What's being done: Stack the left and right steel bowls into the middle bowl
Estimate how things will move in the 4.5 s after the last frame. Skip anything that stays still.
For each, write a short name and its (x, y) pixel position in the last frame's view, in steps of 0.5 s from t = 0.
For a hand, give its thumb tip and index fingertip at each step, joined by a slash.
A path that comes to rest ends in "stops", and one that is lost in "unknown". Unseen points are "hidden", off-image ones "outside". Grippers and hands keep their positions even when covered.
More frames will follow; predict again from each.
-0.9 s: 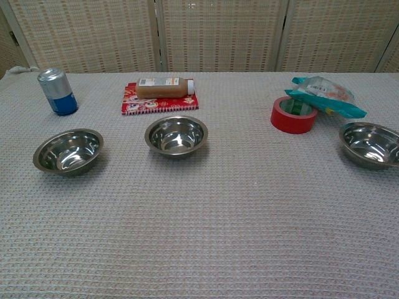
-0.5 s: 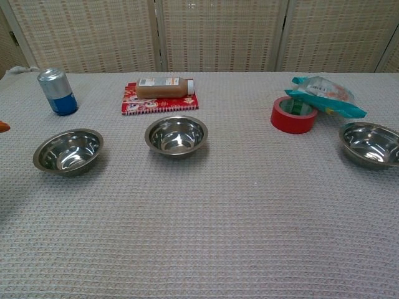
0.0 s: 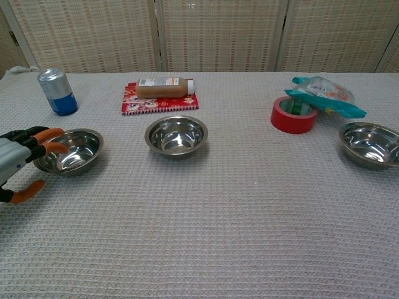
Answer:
steel bowl: (69, 153) (81, 130) (116, 103) (170, 125) (179, 134) stops
steel bowl: (373, 146) (373, 146) (373, 146) (373, 146) (373, 146) (373, 146) (361, 134) (269, 108) (206, 119) (176, 132)
left robot hand: (43, 182)/(67, 150) (60, 149)/(69, 136) (100, 119)/(101, 113) (149, 132)/(166, 103) (107, 144)/(132, 99) (40, 151)/(66, 100) (17, 150)/(43, 97) outside outside outside
right robot hand: outside outside outside outside (398, 156)/(388, 102) (387, 172)/(370, 138) (366, 163)/(366, 151) (275, 137)/(278, 130) (215, 141)/(204, 109) (187, 149)/(165, 97)

